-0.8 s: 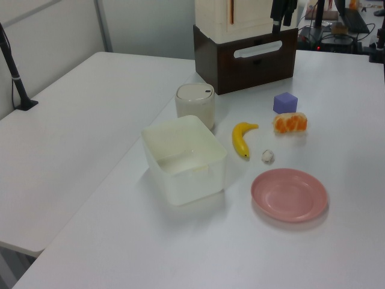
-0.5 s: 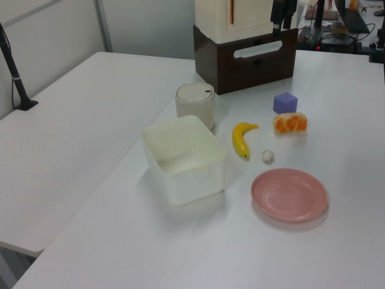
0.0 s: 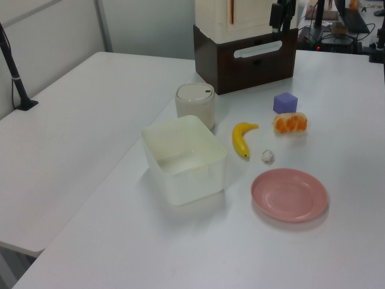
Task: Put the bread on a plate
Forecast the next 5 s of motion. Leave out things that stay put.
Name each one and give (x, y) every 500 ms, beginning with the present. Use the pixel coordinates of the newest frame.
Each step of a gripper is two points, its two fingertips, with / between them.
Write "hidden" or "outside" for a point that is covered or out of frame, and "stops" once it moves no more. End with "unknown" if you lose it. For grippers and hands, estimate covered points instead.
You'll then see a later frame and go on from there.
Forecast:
gripper: (286, 34)/(276, 41) (286, 34)/(276, 41) (286, 34)/(276, 42) (286, 36)/(276, 43) (285, 38)/(277, 45) (285, 48)/(279, 55) (287, 57)/(283, 66) (293, 81)/(293, 95) (298, 102)/(300, 116) (300, 114)/(300, 118) (298, 111)/(298, 112)

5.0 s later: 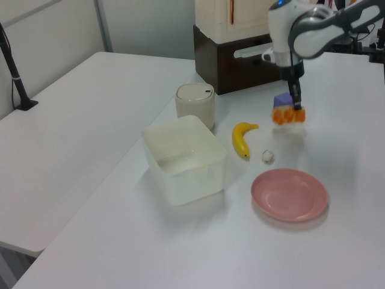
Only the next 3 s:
orange-topped bread loaf: (288, 115) (289, 119) (296, 147) (297, 171) (289, 186) (294, 200) (298, 206)
gripper: (298, 108)/(298, 109) (299, 111)/(300, 111) (304, 134)/(305, 135) (315, 161)/(315, 162) (300, 179)/(300, 180) (296, 175)/(297, 180) (289, 126)/(287, 140)

